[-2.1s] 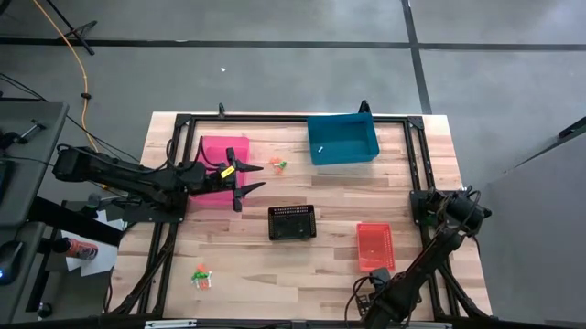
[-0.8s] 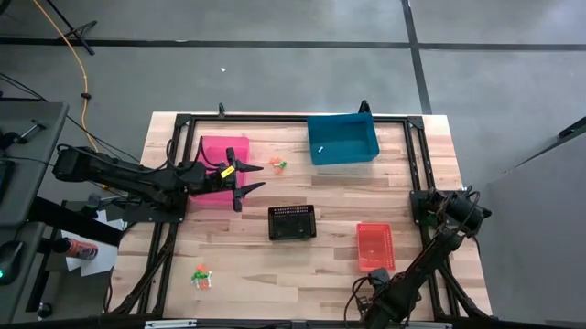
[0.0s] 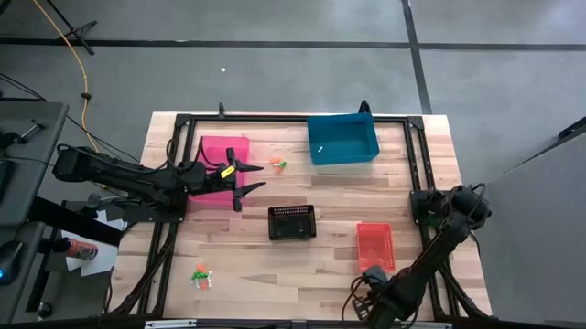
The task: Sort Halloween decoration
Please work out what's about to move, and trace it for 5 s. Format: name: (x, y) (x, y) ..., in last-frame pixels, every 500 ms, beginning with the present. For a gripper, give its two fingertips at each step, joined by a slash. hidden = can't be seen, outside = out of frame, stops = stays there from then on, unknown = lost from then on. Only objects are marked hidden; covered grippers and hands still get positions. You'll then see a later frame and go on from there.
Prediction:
robot's left gripper: (264, 169)/(266, 182) (264, 169)/(266, 182) (264, 172)/(266, 184) (259, 173)/(260, 185) (256, 189)/(256, 200) (242, 230)/(244, 238) (235, 238)/(241, 247) (227, 236)/(234, 245) (224, 236)/(231, 244) (210, 238)/(218, 246) (214, 241)/(221, 247)
robot's right gripper: (375, 300)/(375, 300) (345, 278)/(345, 278) (320, 254)/(320, 254) (319, 254)/(319, 254) (303, 258)/(303, 258) (303, 235)/(303, 235) stops

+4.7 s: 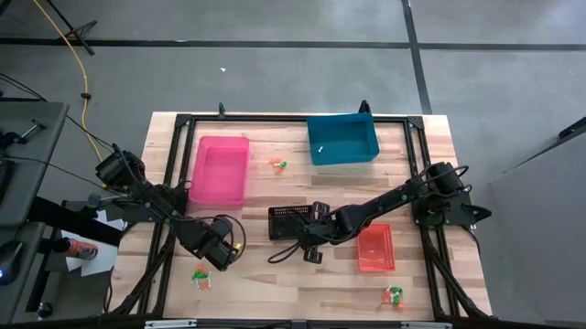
robot's left gripper: (212, 240)/(219, 247) (217, 243)/(221, 247) (221, 246)/(221, 246) (222, 246)/(222, 246) (233, 229)/(233, 229) (243, 213)/(243, 213) (262, 211)/(262, 211) (272, 201)/(272, 201) (272, 200)/(272, 200) (272, 173)/(272, 173) (264, 138)/(264, 138)
robot's right gripper: (304, 234)/(304, 234) (304, 234)/(304, 234) (304, 233)/(304, 233) (304, 233)/(304, 233) (301, 230)/(301, 230) (310, 209)/(310, 209) (329, 197)/(329, 197) (348, 200)/(348, 200) (340, 199)/(340, 199) (331, 169)/(331, 169) (339, 135)/(339, 135)

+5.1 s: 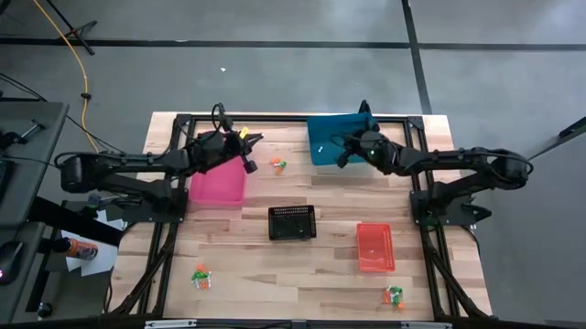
robot's left gripper: (262, 136)/(262, 136) (261, 134)/(261, 134) (266, 145)/(266, 145) (295, 137)/(295, 137) (327, 137)/(327, 137) (324, 135)/(326, 140) (292, 117)/(295, 125) (245, 176)/(248, 184) (223, 201)/(224, 211) (230, 189)/(233, 200) (241, 196)/(242, 207)
robot's right gripper: (339, 132)/(339, 132) (334, 109)/(334, 109) (331, 107)/(331, 107) (332, 103)/(332, 103) (334, 99)/(334, 99) (334, 98)/(334, 98) (335, 95)/(335, 95) (327, 104)/(327, 104) (315, 130)/(315, 130) (314, 142)/(315, 142) (314, 170)/(314, 170)

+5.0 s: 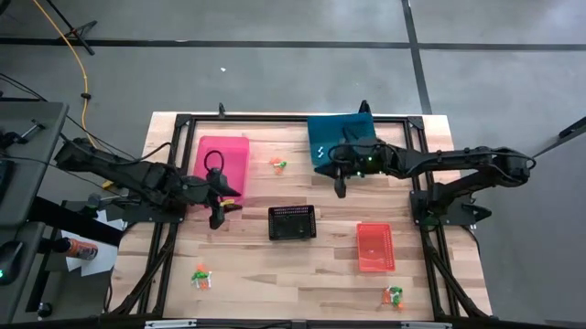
robot's left gripper: (241, 196)/(242, 207) (237, 220)/(239, 230) (219, 261)/(222, 270) (217, 267)/(222, 275) (210, 269)/(216, 277) (213, 269)/(221, 277) (209, 274)/(217, 281) (209, 281)/(217, 288) (206, 275)/(214, 283) (208, 270)/(215, 278) (208, 267)/(215, 276)
robot's right gripper: (314, 170)/(314, 170) (314, 185)/(314, 185) (313, 192)/(313, 192) (317, 217)/(317, 217) (317, 212)/(317, 212) stops

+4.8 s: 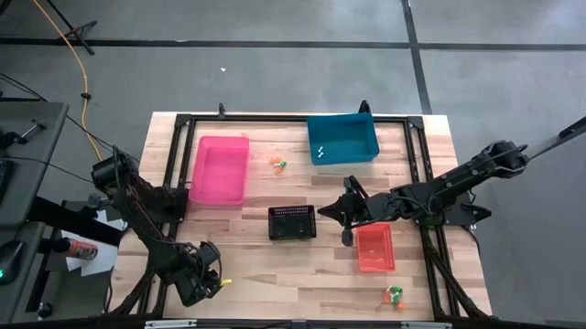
robot's left gripper: (208, 267)/(215, 276) (209, 267)/(215, 276) (209, 263)/(213, 269) (211, 265)/(211, 265) (211, 265)/(211, 265) (236, 241)/(236, 241) (291, 208)/(291, 208) (311, 147)/(311, 147) (331, 136)/(331, 136) stops

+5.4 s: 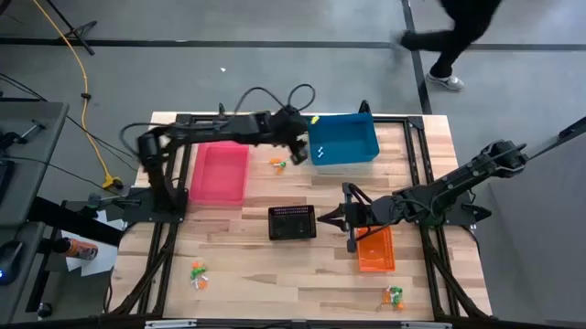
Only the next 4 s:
robot's left gripper: (301, 137)/(305, 145) (271, 197)/(272, 205) (258, 208)/(258, 217) stops
robot's right gripper: (318, 219)/(318, 219) (317, 218)/(317, 218) (316, 213)/(316, 213) (316, 212)/(316, 212) (343, 260)/(345, 254) (390, 309)/(395, 304) (381, 296)/(387, 293) (385, 291)/(391, 288) (393, 288)/(397, 285)

